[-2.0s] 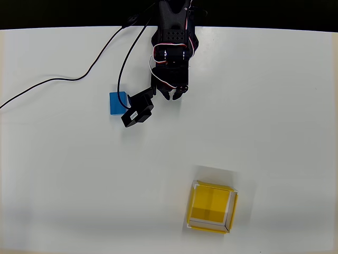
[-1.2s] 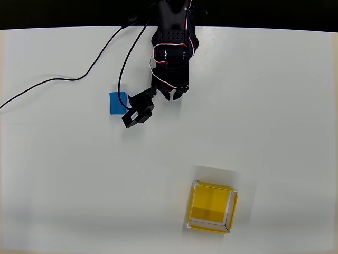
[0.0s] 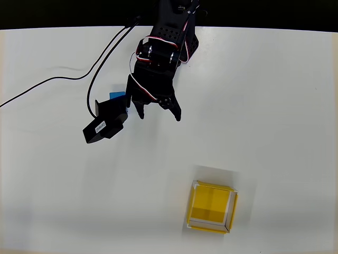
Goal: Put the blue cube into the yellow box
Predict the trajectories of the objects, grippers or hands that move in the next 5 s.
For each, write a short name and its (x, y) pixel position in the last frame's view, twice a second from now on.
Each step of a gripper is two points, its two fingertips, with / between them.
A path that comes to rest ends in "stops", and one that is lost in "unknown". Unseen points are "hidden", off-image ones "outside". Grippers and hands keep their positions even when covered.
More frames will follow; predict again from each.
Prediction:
blue cube: (118, 103) (118, 103) (118, 103) (118, 103) (118, 103) (118, 103) (118, 103) (119, 106) (120, 118) (122, 131) (129, 151)
gripper: (146, 118)/(175, 123) (107, 109)/(140, 119) (105, 89)/(135, 98) (110, 90)/(139, 98) (106, 92)/(134, 100) (105, 94)/(132, 101) (105, 98)/(132, 104) (108, 105)/(132, 109) (113, 105)/(128, 108) (115, 113)/(127, 116) (117, 155)/(131, 158)

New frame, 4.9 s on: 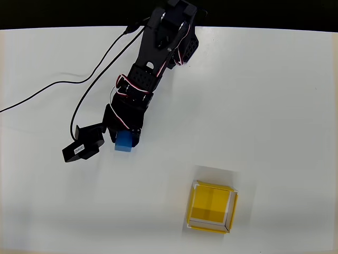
blue cube: (124, 141) (151, 192) (196, 213) (203, 213) (210, 213) stops
gripper: (115, 143)/(129, 147) (139, 200)/(155, 201) (188, 224)/(204, 222) (203, 229)/(218, 226) (208, 223)/(223, 221) (203, 219)/(222, 217) (204, 223)/(224, 219) (190, 207)/(204, 206) (176, 151)/(190, 150) (164, 128)/(173, 128) (166, 108)/(167, 108)

